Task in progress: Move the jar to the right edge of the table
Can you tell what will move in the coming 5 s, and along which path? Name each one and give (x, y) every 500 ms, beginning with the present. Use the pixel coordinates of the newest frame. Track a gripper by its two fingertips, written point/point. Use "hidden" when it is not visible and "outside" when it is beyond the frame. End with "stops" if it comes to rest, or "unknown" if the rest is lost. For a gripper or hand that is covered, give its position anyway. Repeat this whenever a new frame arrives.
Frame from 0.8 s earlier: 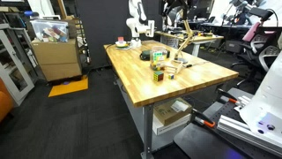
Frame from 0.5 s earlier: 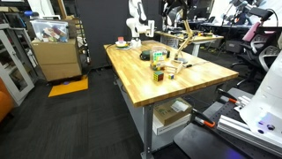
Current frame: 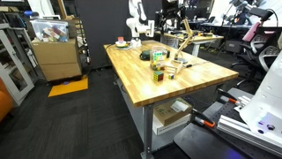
gripper: (177, 29)/(162, 33) (177, 29)/(162, 35) (171, 31)/(158, 35) (163, 37)/(152, 40) (162, 37)/(151, 40) (163, 37)/(151, 39) (161, 39)/(150, 42) (159, 42)/(149, 45) (158, 47)/(148, 49) (155, 47)/(149, 48) (153, 49)/(152, 49)

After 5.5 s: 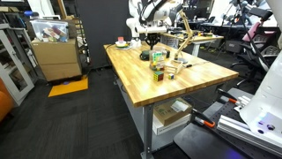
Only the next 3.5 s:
clear plastic jar with colorful blocks: (158, 59) (154, 58) (147, 55) (139, 56) (140, 59) (142, 66) (144, 71) (144, 73)
gripper: (152, 49)/(151, 49) (149, 48)/(148, 48) (139, 47)/(139, 47) (132, 47)/(131, 47) (132, 48)/(131, 48) (137, 55)/(137, 55) (138, 59)/(136, 59) (139, 55)/(133, 57)

